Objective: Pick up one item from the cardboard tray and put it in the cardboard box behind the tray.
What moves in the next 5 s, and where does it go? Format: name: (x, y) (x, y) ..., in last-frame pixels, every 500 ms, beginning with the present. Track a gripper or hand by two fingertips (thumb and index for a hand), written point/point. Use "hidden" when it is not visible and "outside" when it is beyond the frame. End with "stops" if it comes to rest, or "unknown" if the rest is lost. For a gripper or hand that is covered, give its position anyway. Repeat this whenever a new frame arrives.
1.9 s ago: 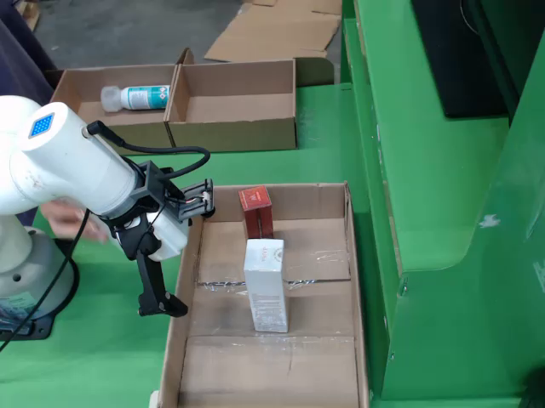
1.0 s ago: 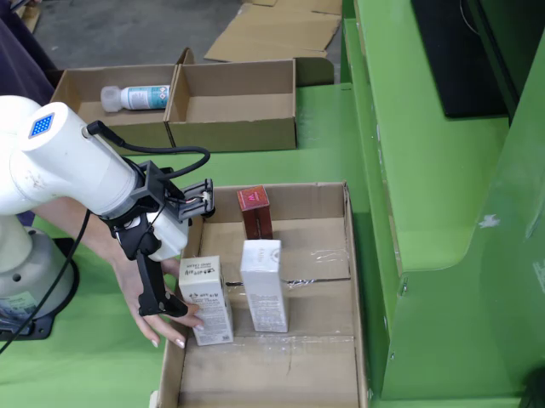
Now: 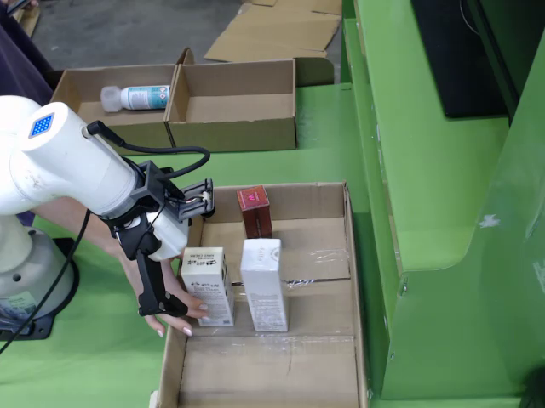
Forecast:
white bottle with teal label: (136, 98) (127, 94) (119, 90) (110, 87) (207, 208) (213, 219) stops
human hand: (191, 258)/(207, 308) (163, 203)/(176, 230) (136, 147)/(146, 151) (109, 92)/(115, 73) (204, 168)/(210, 180) (192, 170)/(194, 184) outside outside outside outside outside

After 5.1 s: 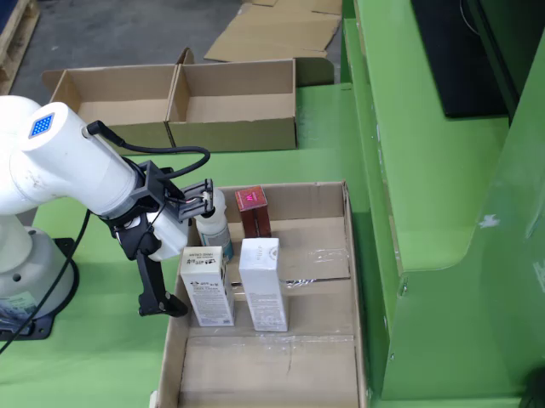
white bottle with teal label: (213, 219) (213, 219) (213, 219) (213, 219) (213, 219) (213, 219) (213, 219) (215, 217) (215, 214) (215, 210) (215, 208)
robot's right gripper: (190, 235)/(185, 313) (198, 229)/(194, 304) (207, 207)/(208, 276) (211, 203)/(211, 272) (211, 218)/(208, 289) (211, 224)/(206, 297) (210, 229)/(202, 303) (204, 242)/(192, 321) (202, 252)/(184, 335) (202, 251)/(185, 333) (204, 236)/(195, 312)

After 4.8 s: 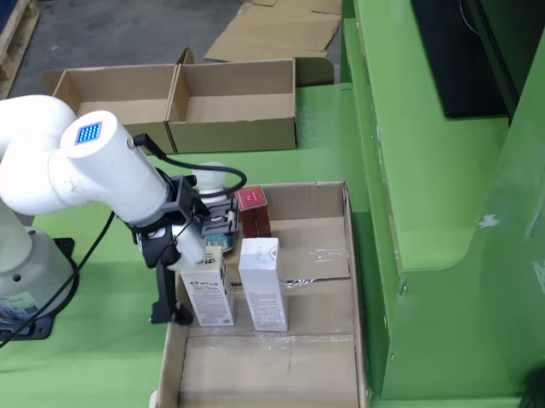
robot's right gripper: (202, 244)/(191, 323) (206, 231)/(199, 305) (213, 239)/(206, 315) (217, 245)/(211, 319) (218, 245)/(211, 319) (220, 254)/(214, 315) (221, 269)/(218, 307) (222, 274)/(219, 303) stops

